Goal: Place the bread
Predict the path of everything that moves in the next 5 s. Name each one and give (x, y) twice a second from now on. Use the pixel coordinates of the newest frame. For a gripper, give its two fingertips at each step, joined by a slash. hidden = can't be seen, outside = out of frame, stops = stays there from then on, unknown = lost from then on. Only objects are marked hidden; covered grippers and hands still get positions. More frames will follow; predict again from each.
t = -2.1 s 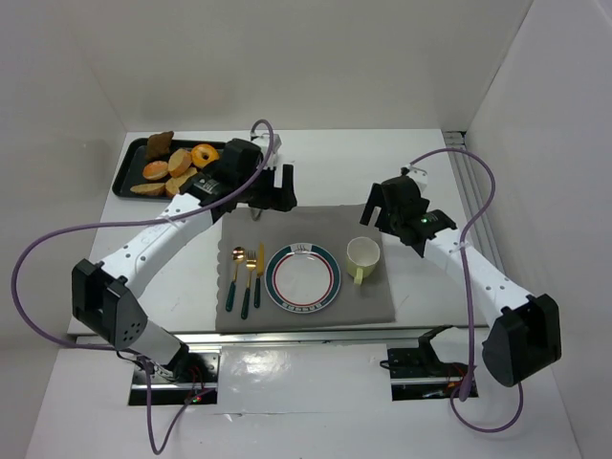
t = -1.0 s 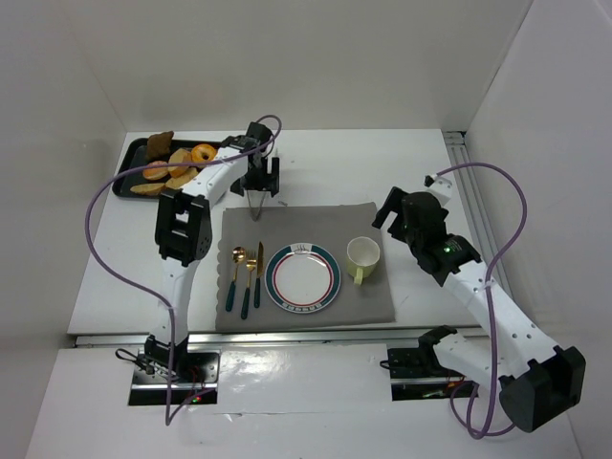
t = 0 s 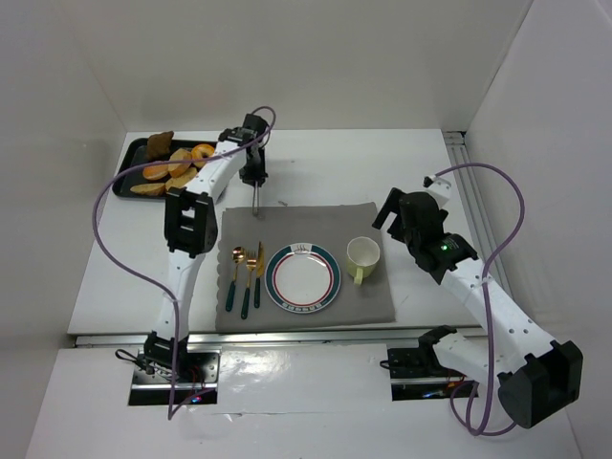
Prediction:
metal tongs: (256, 182) (158, 156) (153, 150) (156, 148) (158, 151) (160, 153) (162, 154) (162, 154) hidden hidden (167, 154)
robot's left gripper: (254, 185)/(259, 184) (156, 151)/(163, 148) (149, 164)/(164, 158) (142, 163)/(161, 156) (149, 166)/(167, 162) (151, 169)/(169, 166) (150, 168)/(169, 165) (148, 166)/(166, 165) (150, 163)/(169, 163) (149, 166)/(167, 166) (151, 167)/(165, 167)
robot's right gripper: (380, 214)/(411, 228) (376, 216)/(407, 229) (373, 216)/(404, 228) (369, 216)/(400, 227) (364, 215)/(395, 225) (360, 213)/(391, 223) (357, 216)/(387, 225) (354, 215)/(384, 223) stops

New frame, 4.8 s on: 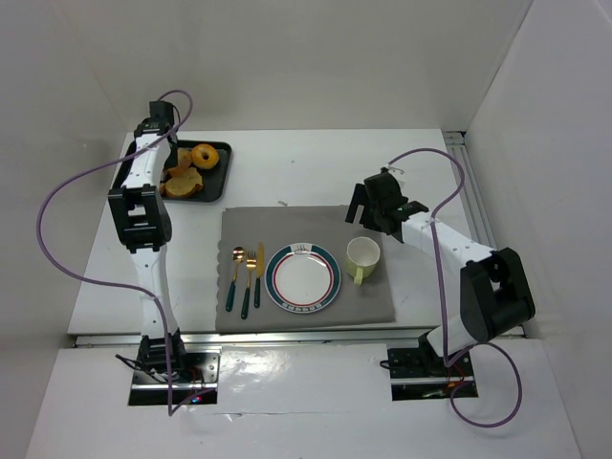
metal tongs: (167, 154) hidden (199, 142) (223, 186) (236, 249) (261, 289) (277, 291) (256, 250) (202, 179) (186, 160) (186, 164)
brown croissant: hidden hidden hidden hidden (272, 229) (300, 268) (313, 282) (315, 290) stops
robot's left gripper: (151, 167)/(165, 167) (146, 163)/(161, 163) (150, 155)/(165, 155) (215, 190)/(231, 192) (229, 252)/(245, 258) (255, 299)/(268, 308) (269, 297)/(287, 310) (259, 253)/(279, 262) (181, 187)/(201, 183) (173, 171)/(192, 168) (175, 178)/(190, 176)
robot's right gripper: (351, 216)/(381, 225) (350, 216)/(380, 224) (348, 214)/(378, 222) (357, 195)/(388, 205) (371, 202)/(403, 213) (374, 204)/(406, 215) (375, 204)/(407, 214) (374, 205)/(406, 215) (369, 208)/(401, 217) (365, 212)/(397, 220) (364, 212)/(396, 220)

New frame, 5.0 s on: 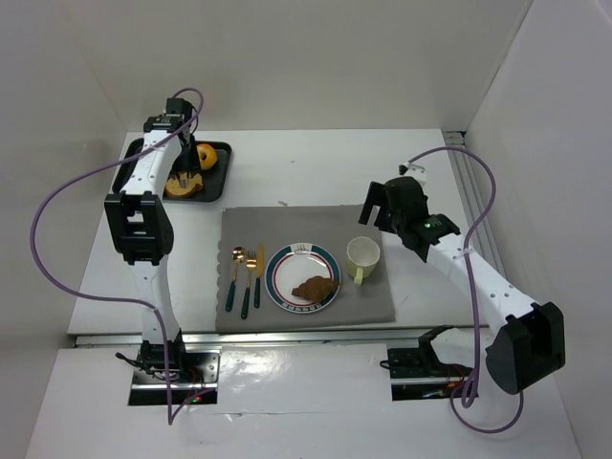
metal tongs: (186, 164) (183, 164) (178, 163) (216, 204) (235, 271) (259, 291) (266, 269) (246, 225) (247, 177) (260, 167) (251, 178)
bread slice: hidden hidden hidden hidden (271, 238) (297, 271) (299, 265) (297, 276) (295, 282) stops
robot's left gripper: (175, 178)/(191, 176) (179, 177)/(185, 176) (169, 166)/(175, 165) (220, 205)/(227, 206) (237, 271)/(243, 273) (259, 296)/(265, 299) (261, 275)/(271, 280) (253, 261)/(261, 264) (245, 183)/(252, 183) (244, 173)/(268, 174) (228, 150)/(259, 149)

